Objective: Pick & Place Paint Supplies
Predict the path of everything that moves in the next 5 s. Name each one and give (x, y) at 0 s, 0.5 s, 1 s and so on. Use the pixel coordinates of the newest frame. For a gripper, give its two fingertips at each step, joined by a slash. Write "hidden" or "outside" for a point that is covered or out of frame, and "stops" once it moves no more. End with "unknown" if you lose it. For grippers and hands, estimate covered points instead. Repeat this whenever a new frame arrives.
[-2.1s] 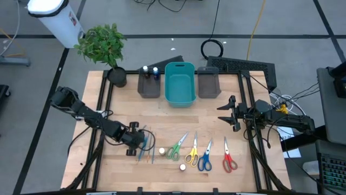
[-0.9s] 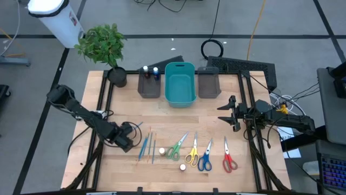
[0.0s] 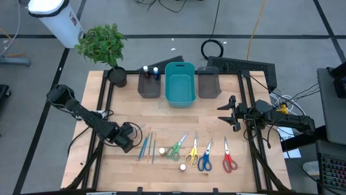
thin blue paintbrush: (135, 133) (138, 131) (140, 121) (143, 106) (149, 96) (156, 90) (166, 87) (171, 89) (176, 90) stops
robot's left gripper: (124, 139)/(125, 139) (128, 138)/(128, 138) (134, 128)/(134, 128) (137, 111)/(138, 111) (151, 99)/(151, 99) (157, 88)/(157, 88) (167, 86)/(167, 86) (175, 91)/(175, 91) (173, 89)/(176, 91) (171, 86)/(174, 92) (155, 99)/(157, 106)

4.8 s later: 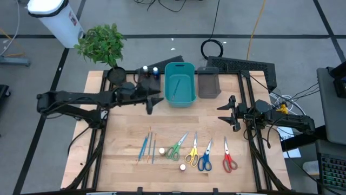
robot's left gripper: (161, 92)/(163, 99) (150, 113)/(152, 120) (155, 131)/(153, 139) (158, 144)/(155, 152) (162, 148)/(158, 156) (163, 144)/(160, 154) (163, 147)/(160, 157) (164, 148)/(161, 157) (165, 148)/(162, 157) (169, 144)/(166, 155) (166, 149)/(163, 159)

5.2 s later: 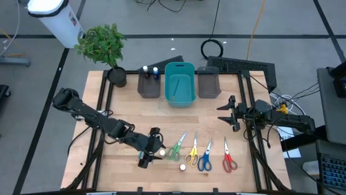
robot's left gripper: (166, 148)/(163, 158) (176, 128)/(175, 138) (181, 118)/(181, 128) (185, 131)/(183, 142) (183, 144)/(181, 155) (180, 141)/(179, 152) (170, 145)/(170, 156) (169, 149)/(167, 160) (167, 150)/(166, 161) stops

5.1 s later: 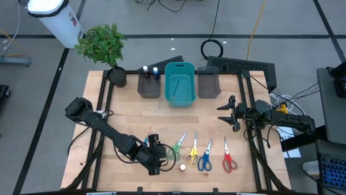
yellow paint bottle with white cap: hidden hidden hidden hidden hidden hidden hidden (166, 148) (162, 135) (157, 115) hidden
robot's left gripper: (166, 150)/(166, 160) (166, 149)/(166, 159) (166, 149)/(166, 159) (165, 147)/(165, 157) (164, 147)/(165, 157) (164, 148)/(165, 158) (164, 148)/(164, 156) (165, 146)/(165, 151) (161, 129)/(163, 134) (155, 113)/(158, 117) (149, 95)/(152, 98)

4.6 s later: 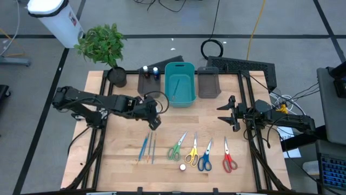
yellow paint bottle with white cap: (156, 112) hidden hidden hidden hidden hidden hidden (142, 90) hidden (142, 90) (142, 90)
robot's left gripper: (154, 110)/(157, 113) (147, 92)/(151, 94) (140, 78)/(144, 80) (140, 81)/(144, 83) (141, 85)/(145, 86) (139, 87)/(144, 89) (139, 86)/(145, 88) (143, 83)/(149, 85) (159, 87)/(164, 91) (169, 109)/(172, 116) (172, 132)/(172, 142)

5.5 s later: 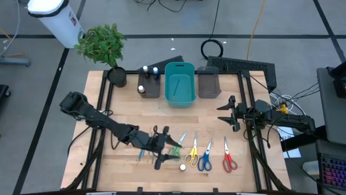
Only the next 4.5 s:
robot's left gripper: (182, 148)/(180, 158) (191, 158)/(189, 170) (188, 157)/(185, 172) (188, 161)/(184, 174) (185, 162)/(182, 172) (188, 164)/(184, 174) (186, 163)/(183, 172) stops

